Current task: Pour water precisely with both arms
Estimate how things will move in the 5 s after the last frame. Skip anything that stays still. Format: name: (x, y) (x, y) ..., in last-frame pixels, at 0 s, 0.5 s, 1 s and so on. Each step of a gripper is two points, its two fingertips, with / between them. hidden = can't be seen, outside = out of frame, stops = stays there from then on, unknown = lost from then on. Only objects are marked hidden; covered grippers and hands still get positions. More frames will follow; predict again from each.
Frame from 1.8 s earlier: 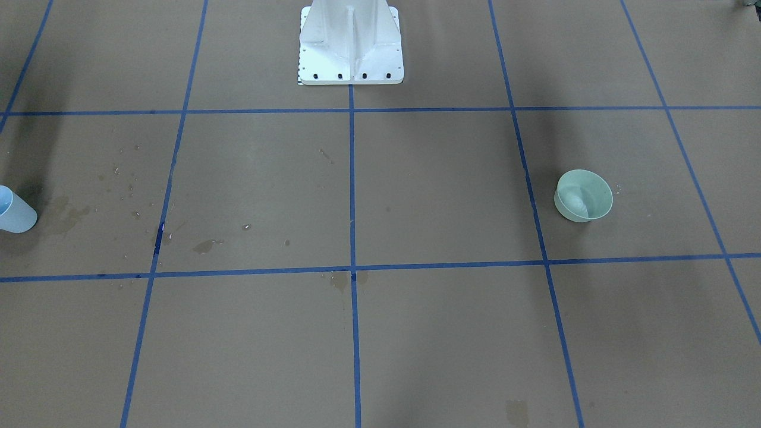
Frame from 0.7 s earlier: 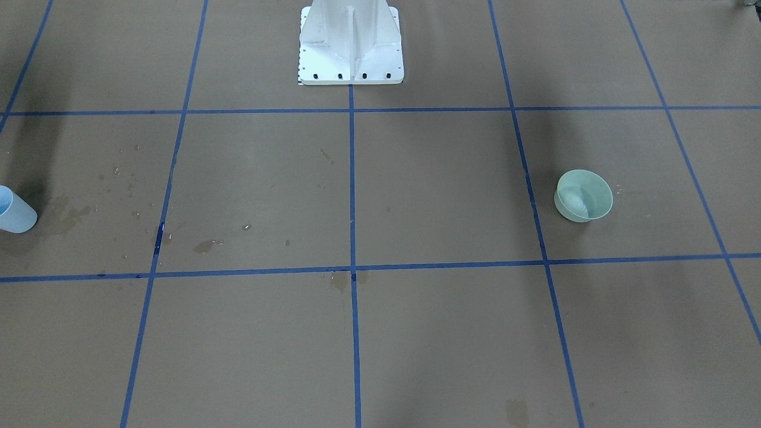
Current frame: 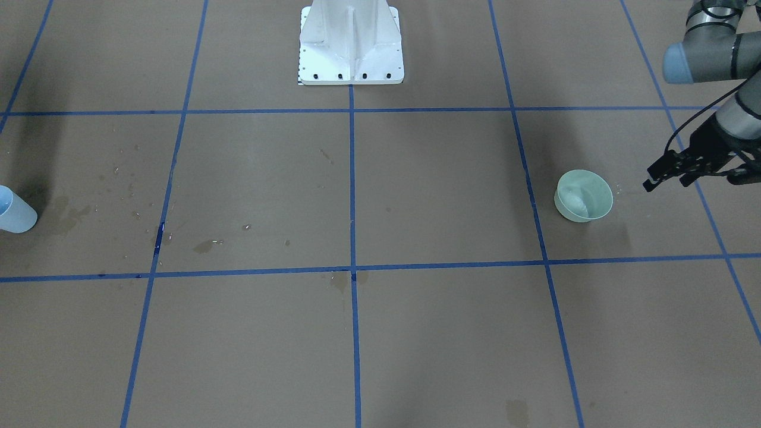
pale green bowl: (584, 196) (584, 196) (584, 196) (577, 192) (522, 195) (451, 201) (380, 207) (371, 210) (361, 213) (351, 216) (351, 216)
robot's left gripper: (682, 184)/(648, 188) (631, 189)/(597, 192) (611, 191)/(584, 193) (595, 192)/(594, 192) (589, 189)/(588, 189) (520, 201)/(519, 201) (410, 200)/(409, 200) (380, 209)/(379, 209) (379, 206)/(370, 209) (409, 203)/(369, 214) (436, 205)/(394, 217)

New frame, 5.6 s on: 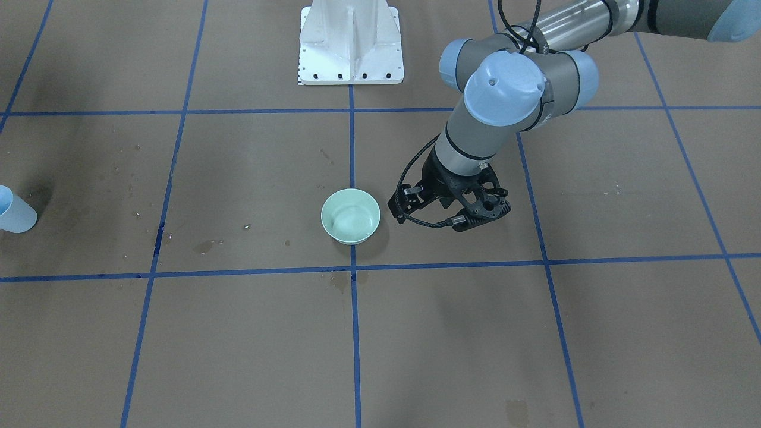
robot's right gripper: outside (17, 165)/outside (22, 182)/outside (35, 198)/outside (43, 206)/(2, 188) (41, 209)/(1, 190) (41, 211)/(0, 192) (30, 216)/outside (30, 223)/outside (24, 229)/outside (16, 230)/outside

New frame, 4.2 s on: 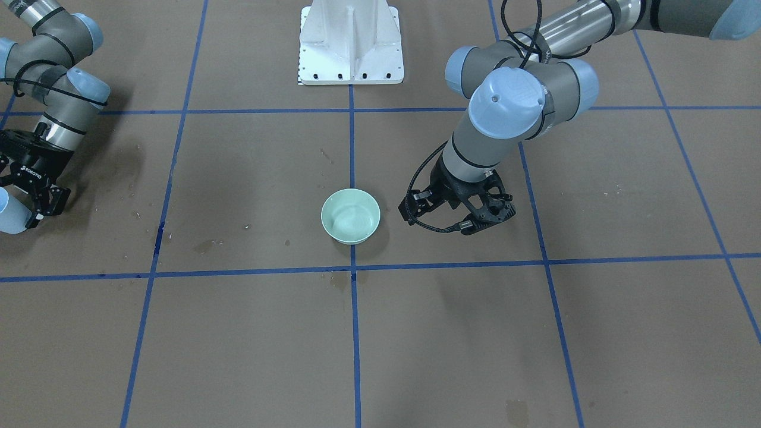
light blue cup: (8, 212) (6, 214) (4, 216) (2, 219) (2, 225) (7, 230) (81, 222) (169, 211) (220, 202) (267, 192) (308, 183)
robot's left gripper: (450, 206)/(411, 220) (451, 206)/(412, 220) (451, 206)/(412, 220) (452, 206)/(413, 220) (451, 205)/(412, 219) (456, 207)/(416, 221) (465, 212)/(426, 227) (492, 216)/(450, 226) (524, 217)/(482, 226) (550, 215)/(508, 223) (556, 215)/(515, 223)
robot's right gripper: (29, 227)/outside (20, 230)/outside (17, 232)/outside (14, 239)/outside (15, 244)/outside (27, 244)/outside (106, 228)/(63, 240) (206, 205)/(171, 227) (287, 176)/(260, 201) (318, 170)/(295, 194) (327, 175)/(305, 197)

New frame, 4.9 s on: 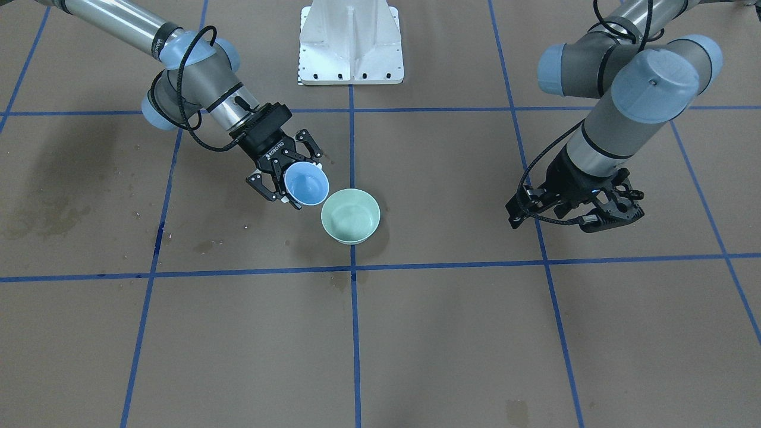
light blue cup: (306, 184) (318, 178) (330, 172) (328, 176) (327, 182) (328, 188) (329, 192) (333, 190) (334, 190) (334, 191) (326, 189)
robot's left gripper: (555, 215)/(514, 223) (559, 215)/(518, 223) (568, 214)/(527, 221) (571, 214)/(529, 221) stops
robot's right gripper: (324, 174)/(302, 197) (335, 169)/(313, 189) (339, 160)/(319, 180) (329, 163)/(310, 184) (328, 166)/(310, 187) (328, 169)/(310, 190) (326, 174)/(309, 195) (329, 171)/(311, 192) (331, 168)/(313, 189) (337, 172)/(319, 193) (332, 168)/(313, 189)

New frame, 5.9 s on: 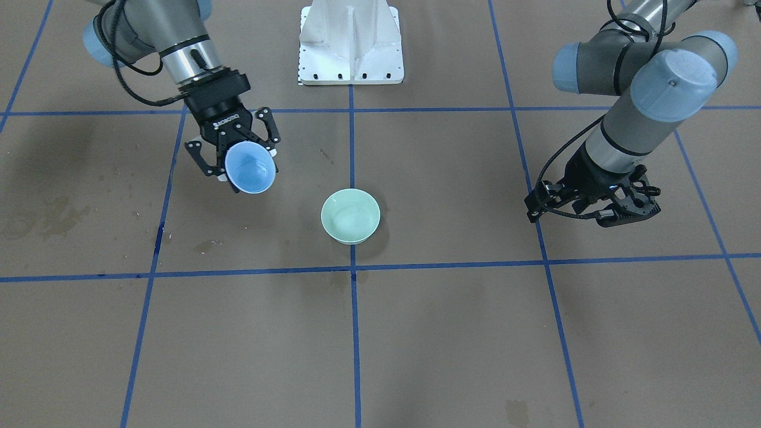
light blue cup: (250, 168) (98, 175) (66, 173) (59, 169) (86, 161) (113, 152) stops
robot's right gripper: (269, 163)/(236, 180) (131, 182)/(89, 190) (50, 198)/(7, 197) (94, 180)/(56, 180) (131, 165)/(96, 167) (143, 163)/(109, 165) (135, 166)/(101, 167) stops

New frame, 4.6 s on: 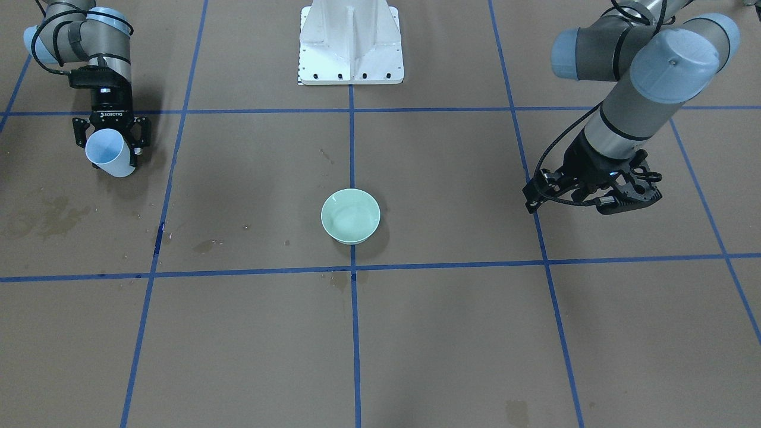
robot's left gripper: (573, 201)/(531, 208) (573, 201)/(531, 208) (573, 201)/(531, 208) (573, 201)/(531, 208) (574, 200)/(532, 208) (575, 200)/(533, 207) (574, 198)/(532, 206) (574, 192)/(531, 200) (572, 190)/(530, 198) (560, 191)/(517, 198) (480, 184)/(436, 187)
robot's right gripper: (133, 166)/(100, 168) (137, 163)/(95, 165) (139, 162)/(94, 164) (137, 160)/(92, 163) (129, 157)/(84, 160) (133, 150)/(87, 155) (124, 141)/(77, 146) (125, 133)/(76, 140) (94, 153)/(39, 159) (50, 173)/outside outside

